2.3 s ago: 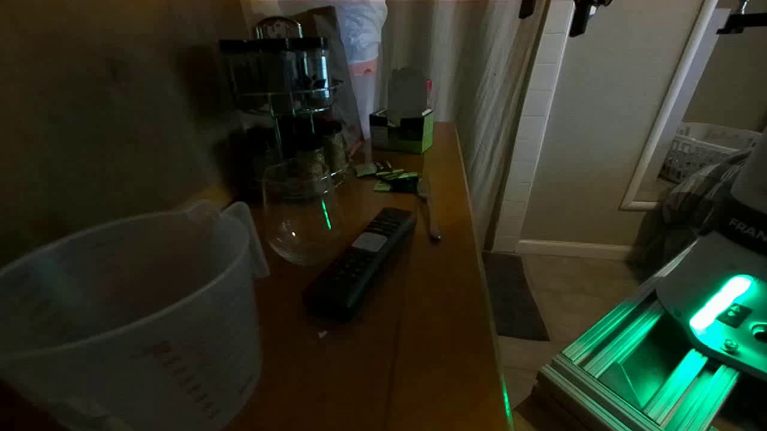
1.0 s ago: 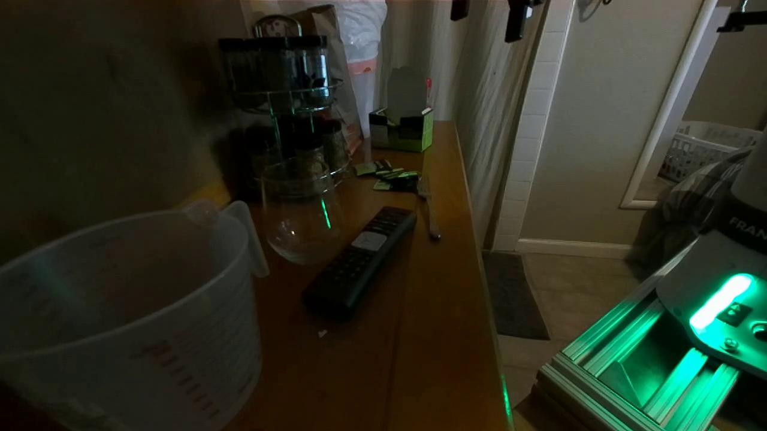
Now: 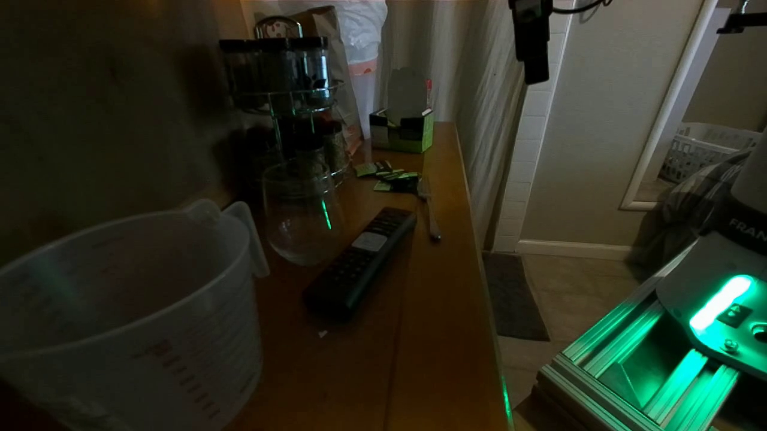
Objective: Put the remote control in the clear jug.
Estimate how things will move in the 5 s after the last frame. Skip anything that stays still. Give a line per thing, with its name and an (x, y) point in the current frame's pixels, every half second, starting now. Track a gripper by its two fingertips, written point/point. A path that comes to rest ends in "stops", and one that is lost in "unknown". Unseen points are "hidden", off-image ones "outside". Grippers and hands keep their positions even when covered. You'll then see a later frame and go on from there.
gripper: (537, 81)/(531, 61) (517, 85)/(518, 62) (461, 117)/(497, 94) (448, 130)/(495, 109) (385, 114)/(431, 109) (379, 124)/(456, 119) (396, 143)/(489, 130) (365, 133)/(450, 130) (330, 104)/(389, 120) (331, 108)/(386, 133) (358, 142)/(417, 161)

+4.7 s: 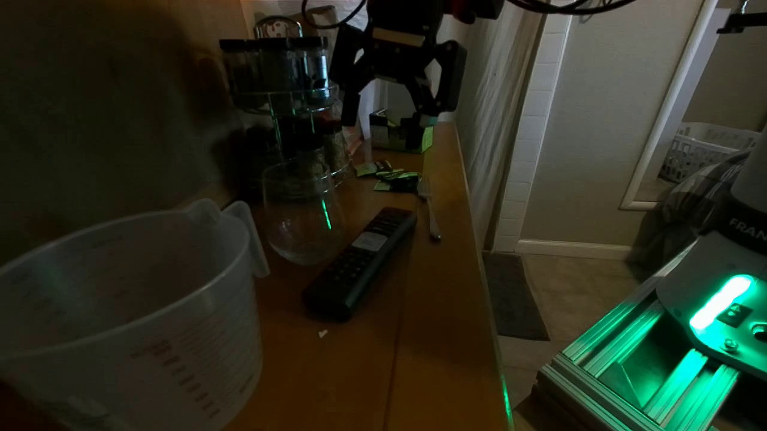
black remote control: (362, 260) (362, 260) (362, 260) (362, 260) (362, 260) (362, 260) (362, 260) (357, 257) (350, 249) (343, 229) (353, 242)
gripper: (349, 126)/(408, 147) (362, 157)/(419, 175) (364, 182)/(417, 201) (363, 200)/(415, 220) (357, 202)/(413, 222) (355, 206)/(412, 225) (358, 221)/(406, 238) (365, 225)/(400, 237) (370, 208)/(404, 219) (365, 176)/(399, 188) (356, 133)/(389, 144)

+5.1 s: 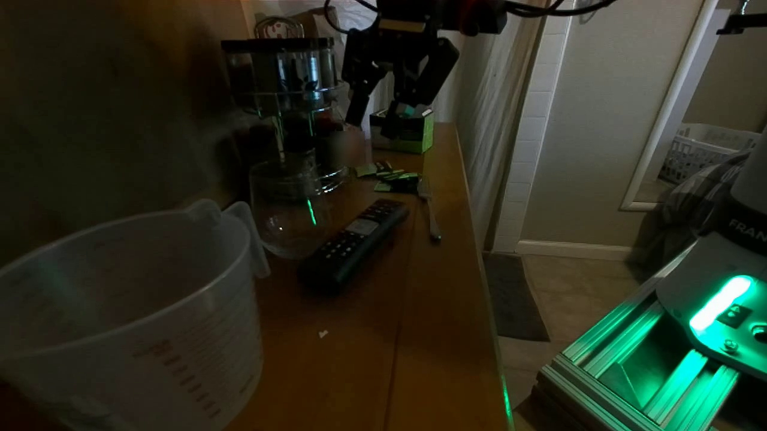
gripper: (355, 126)/(387, 137) (347, 85)/(381, 97) (373, 120)/(431, 133) (390, 157)/(439, 165) (391, 166)/(438, 173) (399, 180)/(446, 182) (374, 164)/(423, 177) (374, 162)/(424, 179) (373, 190)/(427, 207) (365, 188)/(415, 207) (365, 200)/(412, 219)

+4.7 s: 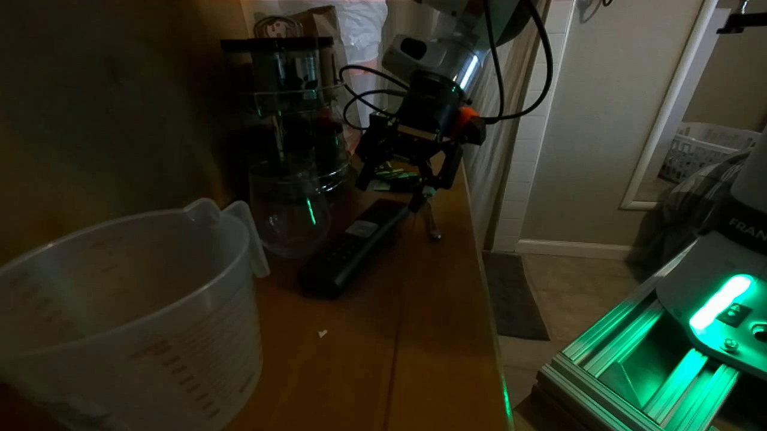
black remote control: (355, 245) (354, 245) (358, 241) (380, 218) (362, 143) (338, 90) (305, 78) (282, 59) (274, 74) (270, 98) (236, 134)
gripper: (365, 192)/(413, 212) (367, 206)/(412, 225) (378, 211)/(408, 221) (403, 208)/(438, 212) (406, 168)/(447, 167) (389, 107)/(429, 108) (360, 66)/(404, 71) outside outside outside outside

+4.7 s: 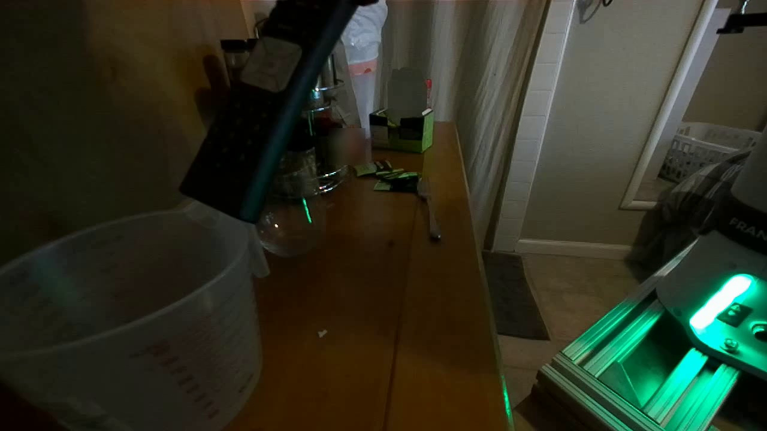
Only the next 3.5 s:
black remote control: (266, 103) (209, 161) (152, 218) (153, 257) (164, 279) (171, 288) (177, 292) (182, 296)
clear measuring jug: (135, 323) (135, 326) (134, 329) (132, 337) (131, 341) stops
gripper: outside outside (101, 38)/(199, 59) (111, 112)/(206, 119) (112, 142)/(203, 148) (127, 179)/(213, 181) (8, 119)/(174, 140) outside

